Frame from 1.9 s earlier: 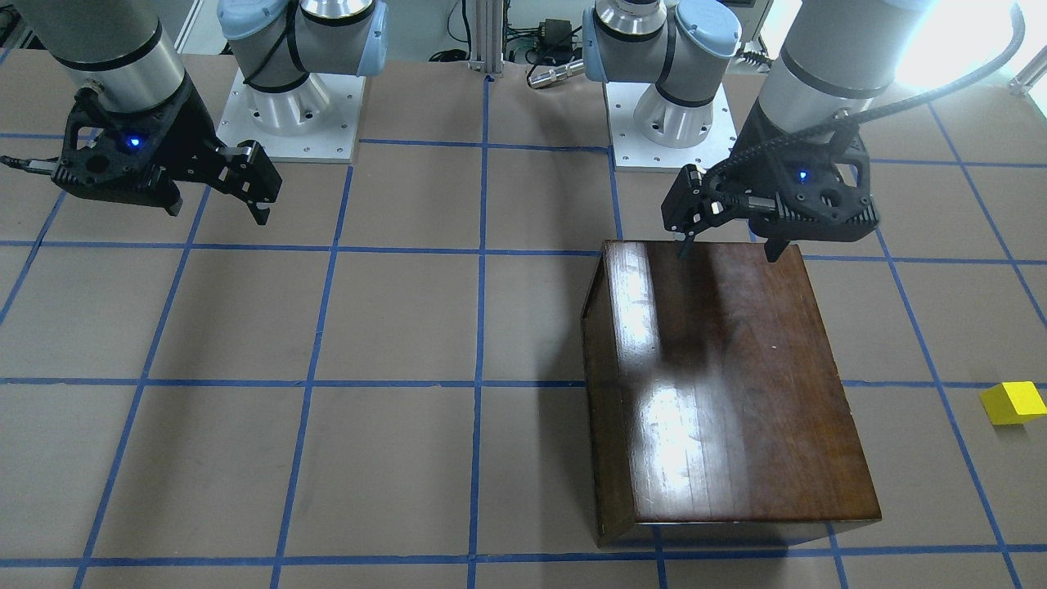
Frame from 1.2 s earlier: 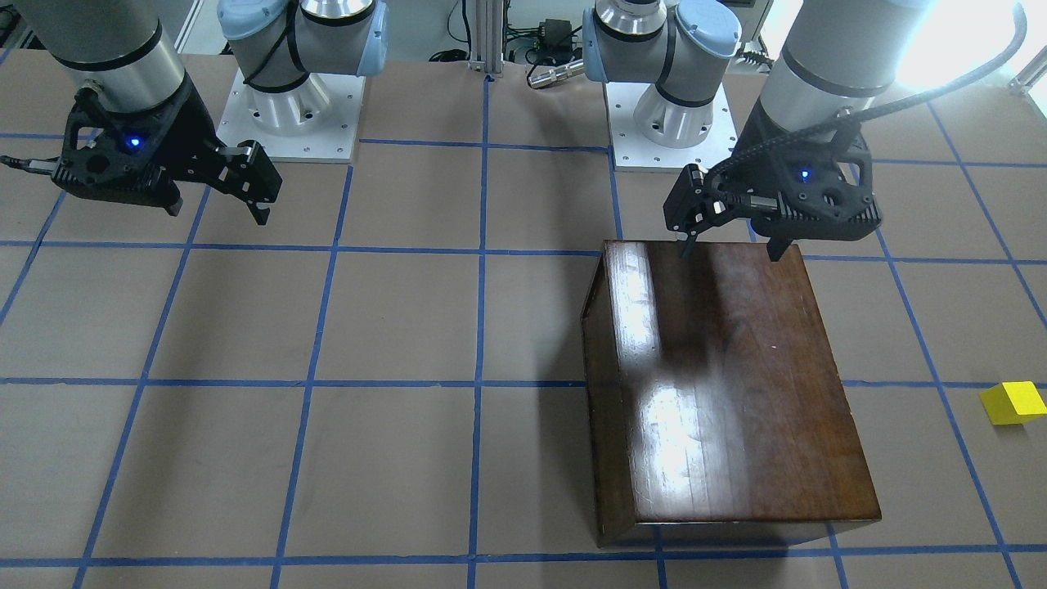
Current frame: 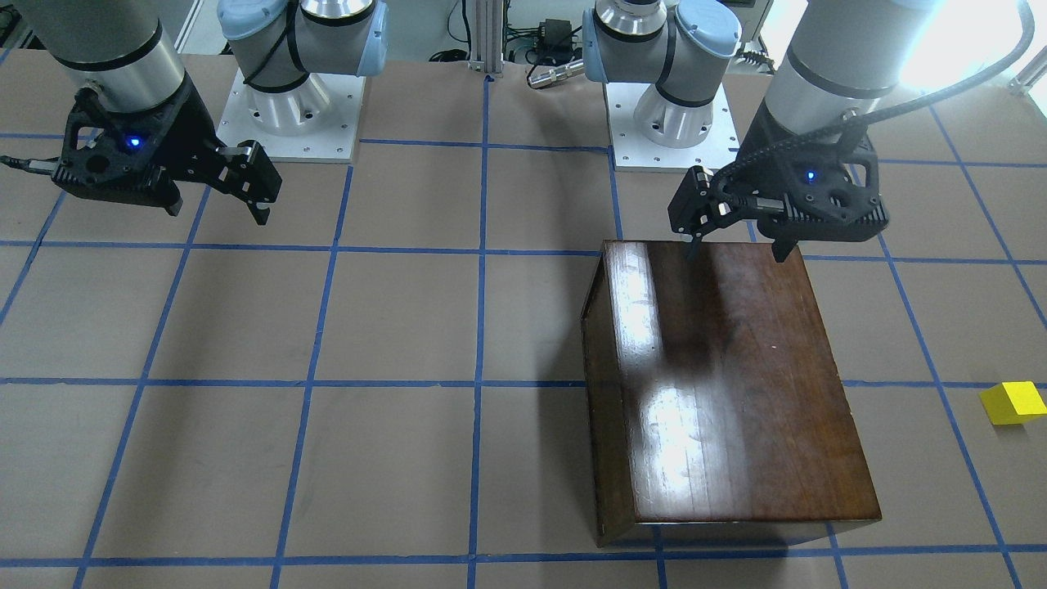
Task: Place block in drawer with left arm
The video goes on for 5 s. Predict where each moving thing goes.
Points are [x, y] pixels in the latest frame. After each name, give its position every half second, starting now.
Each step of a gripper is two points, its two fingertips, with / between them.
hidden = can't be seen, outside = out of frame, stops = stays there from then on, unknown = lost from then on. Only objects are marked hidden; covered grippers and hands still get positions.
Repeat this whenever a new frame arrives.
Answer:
robot's left gripper: [771, 256]/[688, 254] [810, 272]/[729, 271] [909, 308]/[832, 301] [954, 335]/[885, 324] [942, 355]/[880, 341] [920, 373]/[866, 360] [899, 382]/[850, 374] [878, 388]/[834, 382] [869, 390]/[825, 385] [863, 393]/[821, 388] [860, 394]/[818, 388]

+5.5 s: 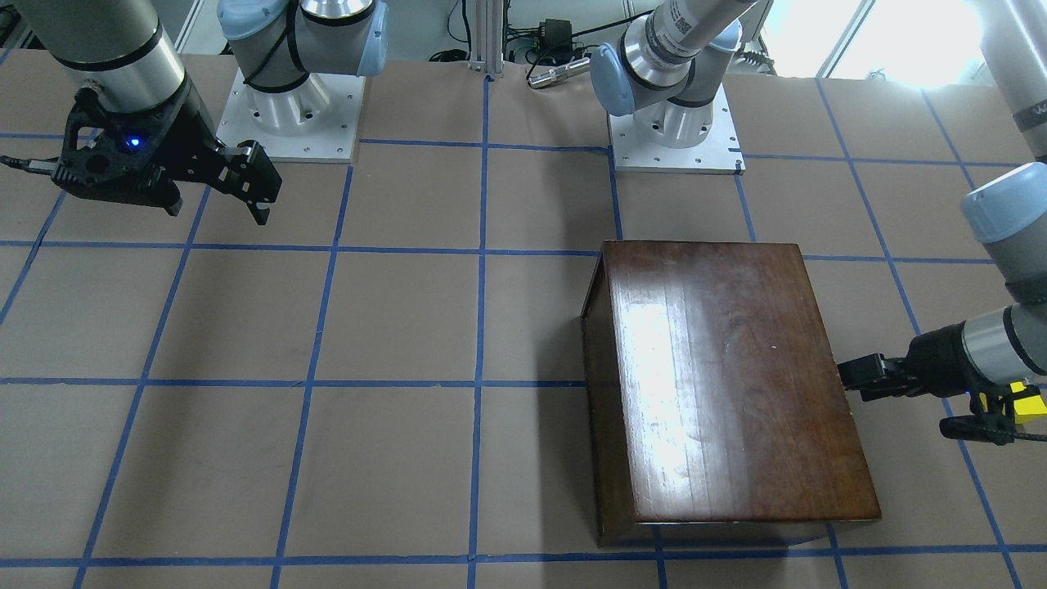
wooden drawer: hidden hidden hidden [754, 386] [764, 385] [772, 386] [777, 386] [783, 387] [791, 388] [800, 388] [808, 388]
robot's left gripper: [856, 395]/[816, 389] [857, 396]/[820, 391] [864, 395]/[826, 391] [870, 394]/[833, 390] [877, 392]/[844, 389] [885, 390]/[852, 387] [888, 390]/[855, 387] [896, 389]/[863, 386] [907, 391]/[872, 387] [916, 389]/[881, 385] [923, 388]/[888, 384]

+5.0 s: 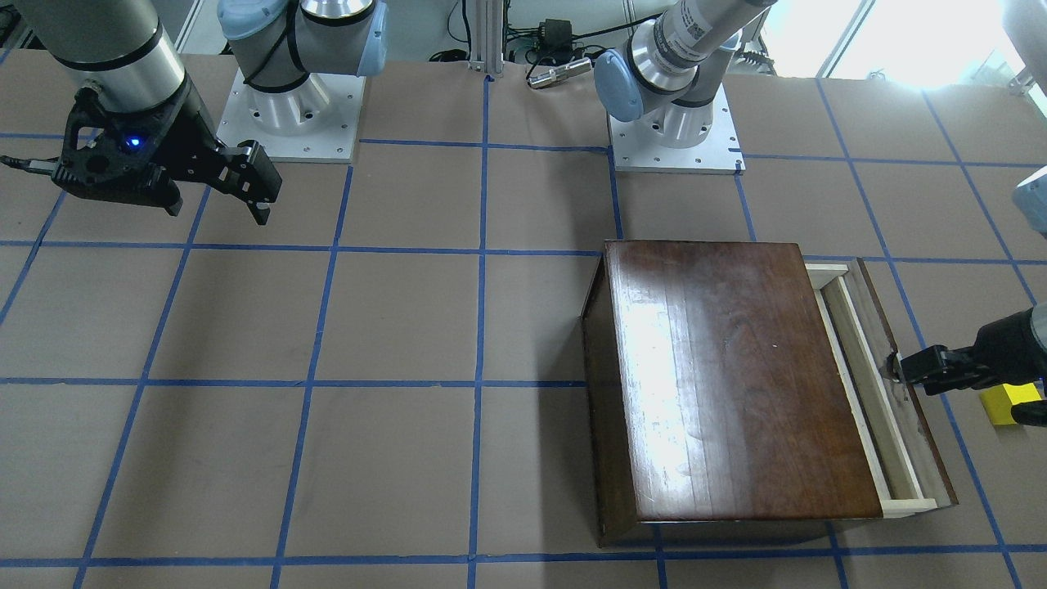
wooden drawer: [808, 388] [814, 388] [821, 388] [827, 388] stops
robot's left gripper: [923, 389]/[888, 384] [931, 387]/[895, 383] [940, 384]/[904, 380] [944, 381]/[908, 377] [950, 379]/[913, 375] [959, 376]/[918, 372] [995, 362]/[942, 358] outside/[994, 353] outside/[1014, 375] outside/[1027, 387] outside/[1006, 395]

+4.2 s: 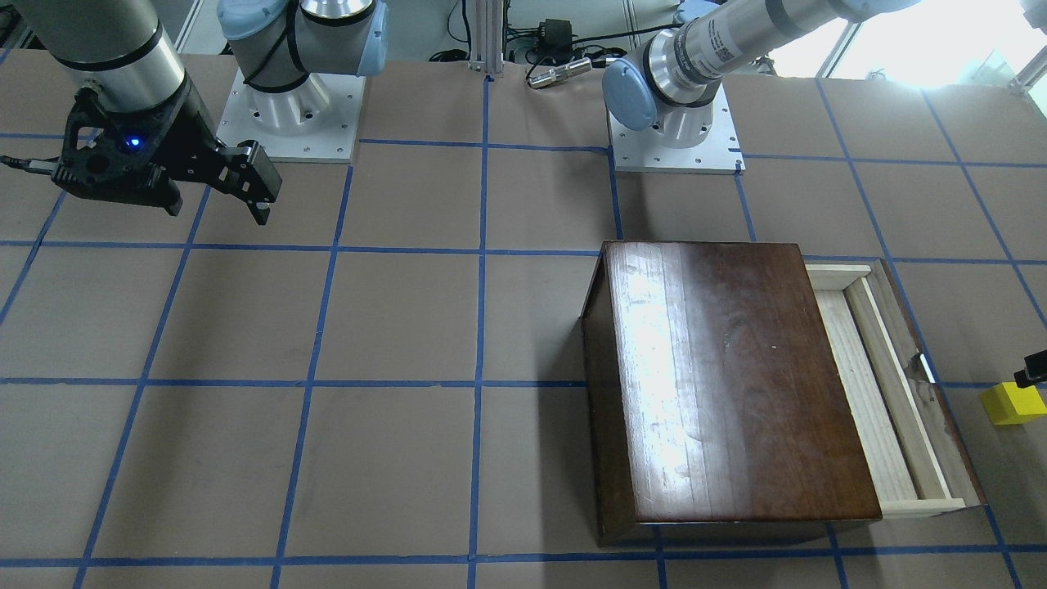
yellow block: [1013, 402] [1013, 402] [1013, 402] [1013, 402] [1014, 401] [1027, 386] [1040, 372] [1032, 352] [1010, 330] [962, 333] [914, 337]
robot's left gripper: outside/[1019, 381] outside/[1022, 390] outside/[1001, 396] [1042, 401]/[989, 395] [1029, 402]/[990, 396] [1031, 400]/[1000, 396] outside/[1025, 375] outside/[1028, 340] [1023, 323]/[987, 320] [953, 324]/[916, 324] [903, 332]/[868, 332]

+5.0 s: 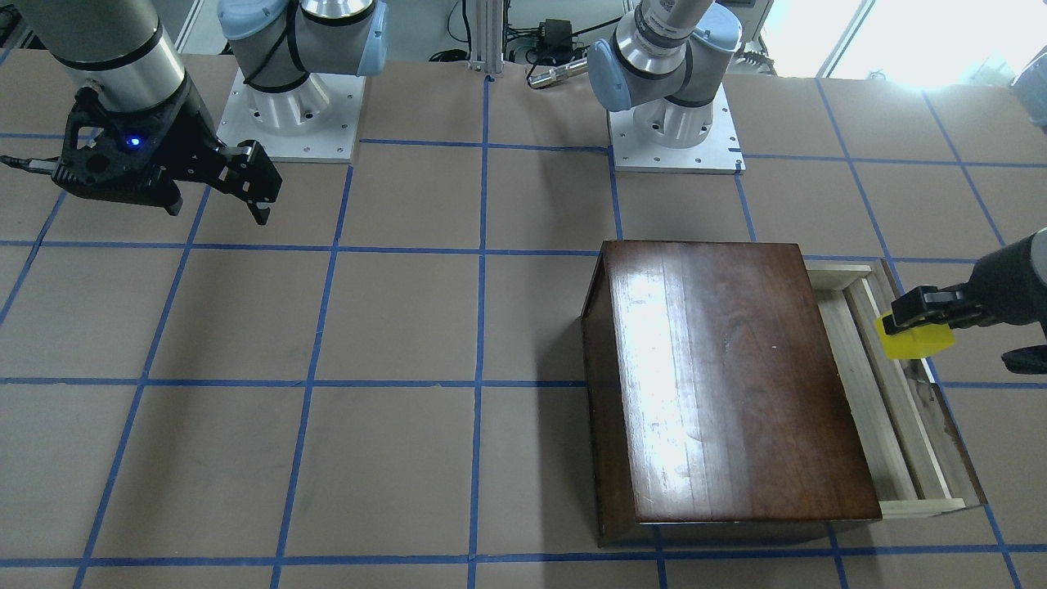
yellow block: [914, 337] [897, 348] [880, 360] [863, 371] stops
robot's left gripper: [904, 331]/[868, 331] [887, 347]/[852, 348] [870, 360]/[837, 361] [896, 354]/[837, 356] [919, 321]/[855, 323] [939, 249]/[870, 251] [933, 206]/[864, 210] [885, 221]/[812, 227] [812, 233]/[732, 234] [802, 234]/[718, 236] [793, 241]/[710, 244]

